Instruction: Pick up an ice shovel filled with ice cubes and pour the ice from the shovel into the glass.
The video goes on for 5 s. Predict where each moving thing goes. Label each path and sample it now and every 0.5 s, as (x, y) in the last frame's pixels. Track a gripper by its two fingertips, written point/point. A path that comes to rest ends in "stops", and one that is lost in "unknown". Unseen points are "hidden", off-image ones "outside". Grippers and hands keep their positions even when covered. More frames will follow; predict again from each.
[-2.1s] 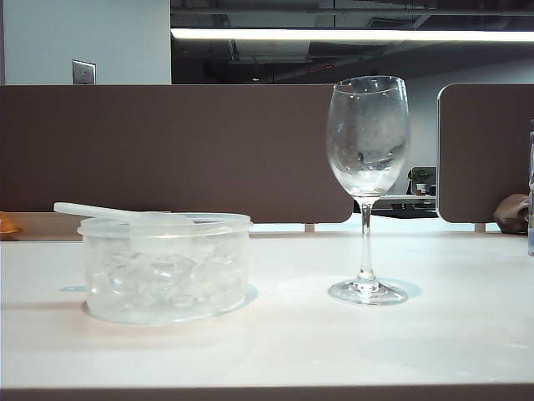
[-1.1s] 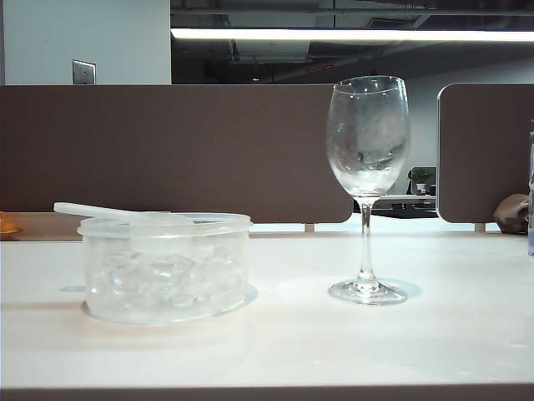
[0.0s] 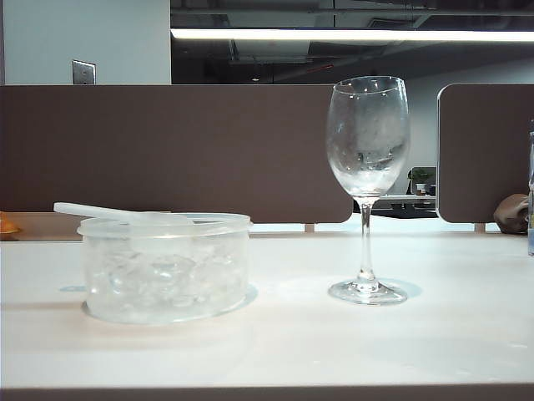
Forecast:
robot's right gripper: outside outside outside (463, 12)/(463, 12) (452, 22)/(452, 22) (444, 16)/(444, 16) outside outside outside stops

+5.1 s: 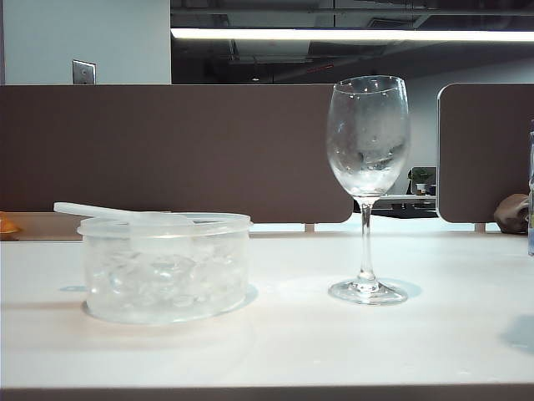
robot's left gripper: outside outside outside outside outside outside outside (2, 209)/(13, 179) (63, 230)/(74, 199) (66, 225)/(76, 195) (76, 227)/(86, 196)

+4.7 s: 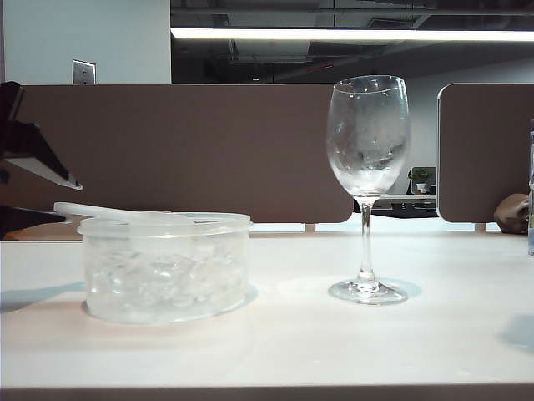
translucent plastic ice shovel: (136, 226) (136, 226) (124, 220) (117, 211) (124, 196) (142, 143) (165, 102) (188, 64) (218, 36) (258, 41) (277, 54)
ice cube: (177, 239) (177, 239) (160, 226) (150, 213) (154, 198) (171, 143) (192, 102) (215, 66) (244, 39) (285, 45) (305, 58)
ice cube: (154, 238) (153, 238) (138, 227) (129, 216) (134, 202) (151, 148) (173, 106) (197, 69) (227, 42) (267, 48) (287, 61)
robot's left gripper: (70, 225)/(80, 194) (84, 228)/(94, 197) (82, 234)/(87, 221) (90, 227)/(92, 222) (96, 204)/(96, 201) (103, 175)/(104, 172) (135, 113)/(135, 110) (155, 70)/(156, 67) (182, 43)/(182, 40) (211, 39)/(212, 36) (231, 58)/(231, 55)

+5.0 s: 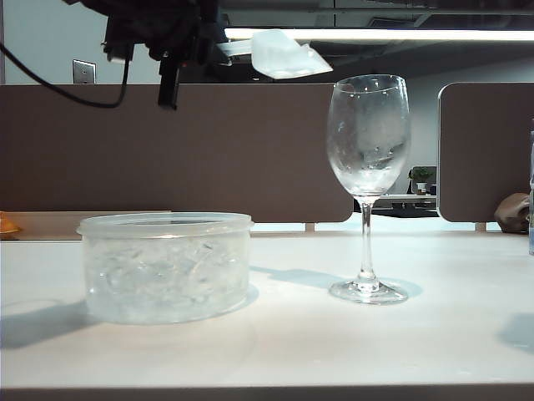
translucent plastic ice shovel: (277, 55) (298, 50) (309, 57) (310, 61) (312, 63) (315, 41) (311, 33) (243, 31) (185, 97) (145, 182) (116, 215)
ice cube: (305, 59) (331, 55) (347, 61) (350, 70) (348, 139) (359, 176) (369, 175) (374, 173) stops
ice cube: (287, 62) (313, 56) (329, 63) (332, 70) (336, 76) (357, 61) (351, 139) (353, 169) stops
robot's left gripper: (232, 57)/(232, 54) (260, 22)/(261, 19) (267, 51)/(268, 47) (272, 49)/(273, 46) (278, 45)/(279, 42) (280, 9)/(282, 6) (280, 15)/(282, 12) (210, 16)/(210, 12) (139, 89)/(139, 86) (108, 182)/(110, 179) (80, 211)/(85, 199)

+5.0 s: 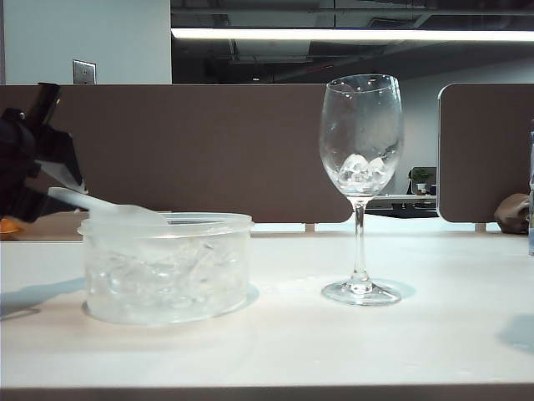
translucent plastic ice shovel: (114, 217) (120, 217) (129, 225) stops
robot's left gripper: (77, 212)/(84, 197) (63, 197)/(74, 167) (36, 152)/(36, 152) (28, 128)/(29, 128) outside/(0, 40) outside outside outside outside outside outside

